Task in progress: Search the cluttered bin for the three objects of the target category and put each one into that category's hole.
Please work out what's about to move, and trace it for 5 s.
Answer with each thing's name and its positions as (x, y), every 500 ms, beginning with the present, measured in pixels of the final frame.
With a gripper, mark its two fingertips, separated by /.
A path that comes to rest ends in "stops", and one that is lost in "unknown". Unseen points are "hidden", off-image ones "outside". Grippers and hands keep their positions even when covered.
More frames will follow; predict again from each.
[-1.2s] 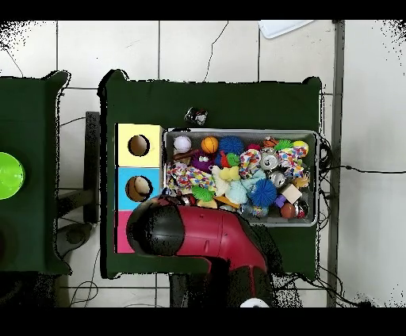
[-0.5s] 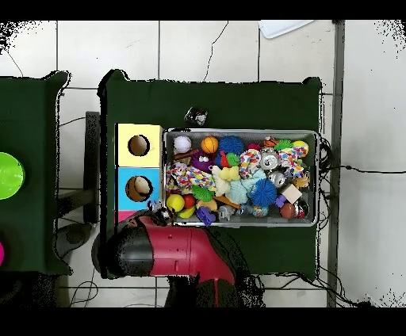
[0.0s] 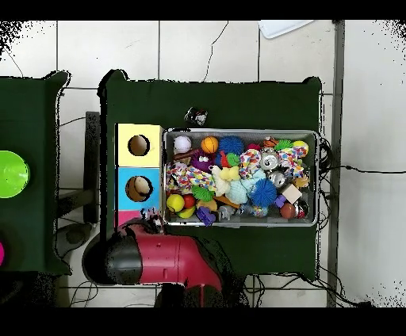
crushed clear plastic bottle: (148, 215) (140, 217) (131, 218) (127, 217) (123, 205) (121, 193) (128, 188) (136, 186) (139, 186) (140, 186) hidden
gripper: (151, 220)/(152, 219) (142, 221)/(144, 220) (131, 223)/(132, 223) (126, 223)/(127, 223) (124, 210)/(125, 209) (122, 196)/(123, 196) (131, 191)/(132, 191) (139, 190)/(140, 190) (143, 193)/(144, 192) (145, 190)/(146, 190) (137, 192)/(150, 190)

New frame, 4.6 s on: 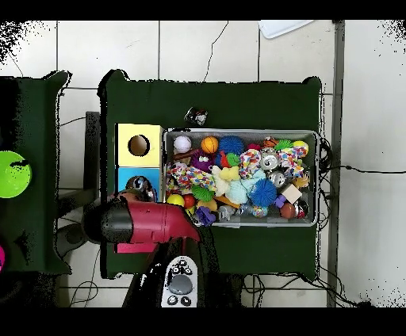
large green bowl: (8, 174) (8, 174) (10, 174) (10, 174) (11, 174) (12, 175) (12, 175) (12, 175) (12, 175) (15, 176) (19, 177)
gripper: (144, 189)/(145, 189) (136, 193)/(149, 191) (134, 197)/(147, 195) (146, 194)/(159, 192) (172, 169)/(186, 167) (190, 149)/(204, 147) (207, 141)/(221, 139) (229, 140)/(242, 138) (254, 147)/(268, 145) (252, 165)/(265, 162) (242, 186)/(255, 182)

